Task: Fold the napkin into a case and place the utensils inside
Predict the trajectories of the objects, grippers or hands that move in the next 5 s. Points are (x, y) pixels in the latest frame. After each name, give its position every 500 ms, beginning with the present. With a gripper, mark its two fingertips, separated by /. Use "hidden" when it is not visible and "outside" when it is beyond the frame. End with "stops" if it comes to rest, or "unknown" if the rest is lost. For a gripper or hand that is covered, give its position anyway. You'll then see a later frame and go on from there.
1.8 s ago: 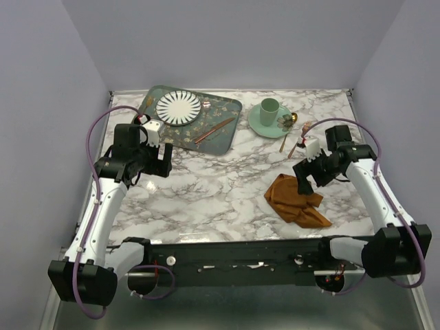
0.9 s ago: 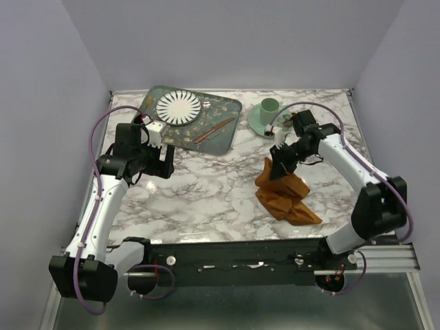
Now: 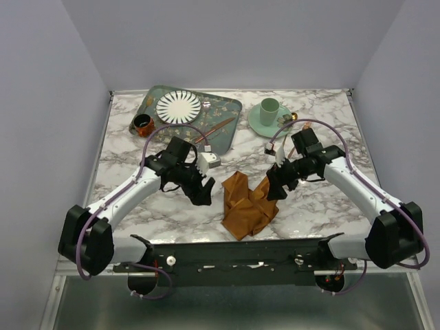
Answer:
brown cloth napkin: (249, 207) (250, 207) (253, 208) (255, 209) (256, 210) (256, 210) (246, 204) (241, 199) stops
robot's left gripper: (202, 189)/(211, 203) (221, 213)/(227, 224) (228, 217)/(232, 222) (230, 222)/(233, 225) (231, 226)/(235, 230) (234, 226)/(234, 226) (207, 175)/(207, 175) (197, 177)/(197, 177) (205, 181)/(205, 181) (203, 178)/(203, 178) (199, 174)/(203, 184)
robot's right gripper: (267, 198)/(275, 187) (270, 193)/(278, 185) (271, 189)/(279, 183) (274, 185)/(282, 180) (274, 186)/(282, 180) (274, 185)/(281, 181) (272, 181)/(280, 176) (243, 174)/(248, 164) (215, 172)/(217, 163) (208, 180)/(206, 173) (207, 177)/(207, 177)

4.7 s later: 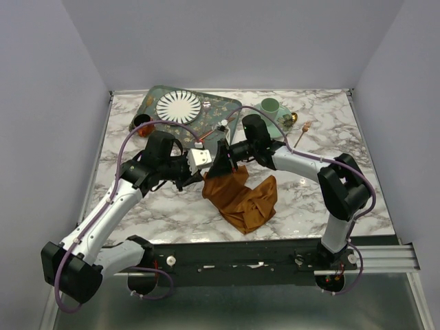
brown cloth napkin: (241, 199) (241, 199) (241, 199) (241, 197) (241, 200) (231, 186) (228, 179) (221, 191) (220, 195) (219, 194) (217, 192)
robot's left gripper: (202, 179)/(202, 179) (199, 173)/(204, 184) (204, 182)/(204, 182) (204, 183)/(204, 183) (202, 199)/(202, 199) (184, 175)/(184, 175) (175, 163)/(175, 163) (170, 166)/(170, 166) (170, 170)/(170, 170) (170, 170)/(170, 170) (169, 164)/(169, 164)
robot's right gripper: (207, 177)/(207, 177) (207, 178)/(207, 178) (207, 176)/(207, 176) (222, 155)/(227, 148) (227, 176)/(236, 167) (253, 158)/(253, 158) (263, 165)/(263, 165) (239, 204)/(243, 191) (268, 223)/(266, 209) (262, 214)/(259, 203) (262, 184)/(262, 184)

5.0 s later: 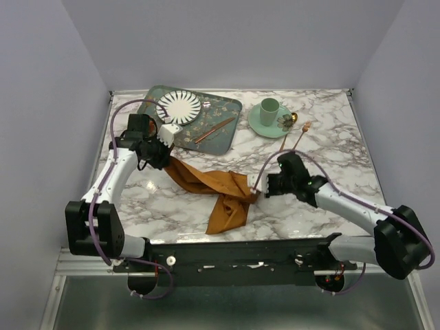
brown cloth napkin: (217, 192) (218, 149) (234, 167) (240, 191) (231, 191) (229, 181) (231, 186) (231, 193) (230, 198) stops
robot's left gripper: (169, 164)/(169, 164) (150, 117)/(150, 117) (148, 144)/(148, 144) (146, 156)/(146, 156) (161, 136)/(161, 136) (169, 131)/(169, 131) (168, 144)/(168, 144) (166, 197)/(166, 197) (168, 208)/(168, 208) (170, 214)/(170, 214) (168, 215)/(168, 215)
robot's right gripper: (262, 184)/(262, 184) (300, 126)/(300, 126) (339, 129)/(339, 129) (351, 136)/(351, 136) (300, 128)/(300, 128) (284, 121)/(284, 121) (289, 139)/(289, 139) (289, 189)/(289, 189) (291, 197)/(291, 197) (293, 200)/(293, 200) (291, 206)/(291, 206)

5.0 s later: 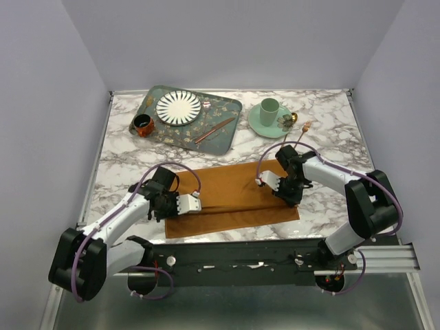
brown cloth napkin: (230, 199) (232, 186) (230, 187) (230, 189) (229, 191) (229, 191) (230, 189) (232, 185) stops
robot's left gripper: (169, 214)/(169, 214) (173, 191)/(173, 191) (170, 191)/(170, 191) (170, 202)/(170, 202) (168, 204)/(167, 211) (165, 204)/(165, 213) (170, 207)/(172, 215) (175, 199)/(177, 206) (171, 201)/(174, 210) stops
robot's right gripper: (291, 206)/(291, 206) (290, 206)/(290, 206) (290, 203)/(290, 203) (289, 206)/(289, 206) (289, 210)/(290, 206) (287, 211)/(289, 202) (281, 204)/(285, 199) (281, 195)/(285, 191) (296, 197)/(303, 194) (293, 199)/(298, 199) (294, 200)/(298, 200)

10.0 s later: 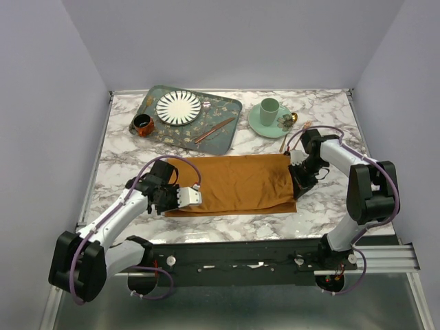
brown cloth napkin: (231, 185) (230, 186) (230, 186) (230, 186) (230, 186) (230, 188) (232, 193) stops
robot's left gripper: (171, 207)/(171, 207) (170, 207)/(170, 207) (168, 209)/(168, 209) (166, 207)/(166, 215) (177, 185)/(181, 196) (178, 196)/(181, 204) (178, 191)/(182, 205) (195, 125)/(213, 139) (213, 157)/(226, 154) (216, 161)/(226, 155) (202, 163)/(210, 156)
robot's right gripper: (295, 198)/(295, 198) (296, 201)/(296, 201) (294, 204)/(294, 204) (289, 205)/(299, 201) (275, 174)/(282, 171) (273, 189)/(279, 186) (273, 185)/(282, 180) (260, 114)/(276, 103) (237, 157)/(245, 162) (232, 163)/(239, 171) (235, 163)/(240, 172)

